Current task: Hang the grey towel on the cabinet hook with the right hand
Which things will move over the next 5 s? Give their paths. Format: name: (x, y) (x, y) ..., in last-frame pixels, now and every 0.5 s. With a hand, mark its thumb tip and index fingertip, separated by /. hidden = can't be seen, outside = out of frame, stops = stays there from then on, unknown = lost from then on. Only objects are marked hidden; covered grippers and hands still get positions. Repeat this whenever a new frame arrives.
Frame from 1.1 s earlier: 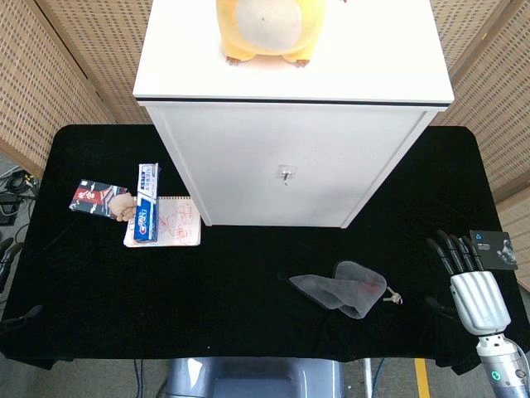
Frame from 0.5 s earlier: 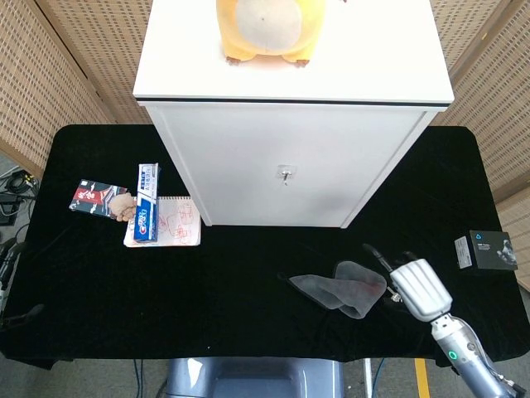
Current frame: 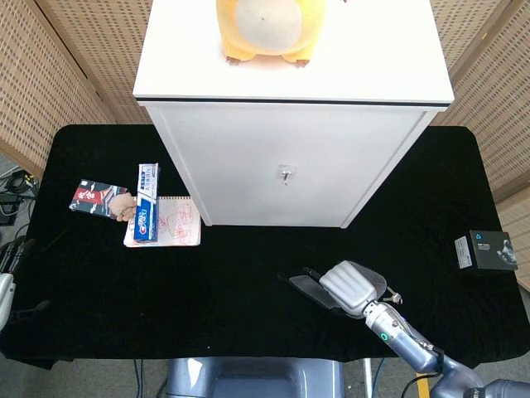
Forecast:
grey towel: (343, 289) (343, 289) (343, 289) (346, 288) (348, 286) (349, 284) (335, 276) (325, 258) (326, 245) (320, 244) (316, 243)
left robot hand: (48, 303)/(34, 240) (51, 303)/(38, 241) (52, 303)/(39, 241) (52, 303)/(40, 241) (54, 304)/(41, 242) stops
right robot hand: (329, 309)/(305, 269) (314, 302)/(298, 276) (309, 296)/(302, 276) (309, 290)/(307, 277) (310, 285)/(312, 278) (312, 284)/(316, 276) (306, 270)/(313, 259) (297, 242)/(319, 224) (300, 223)/(320, 211) (292, 223)/(310, 210) (289, 221)/(304, 208)

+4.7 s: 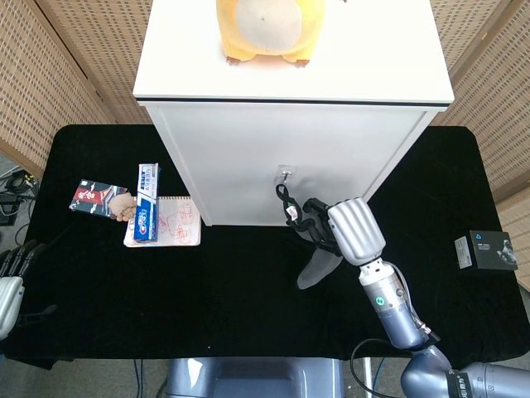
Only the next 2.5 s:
grey towel: (316, 244) (316, 242) (318, 241) (320, 243) (289, 236) (286, 235)
right robot hand: (289, 223)/(304, 210) (289, 220)/(305, 206) (291, 219)/(307, 205) (294, 222)/(310, 206) (310, 243)/(302, 194) (329, 248)/(321, 200)

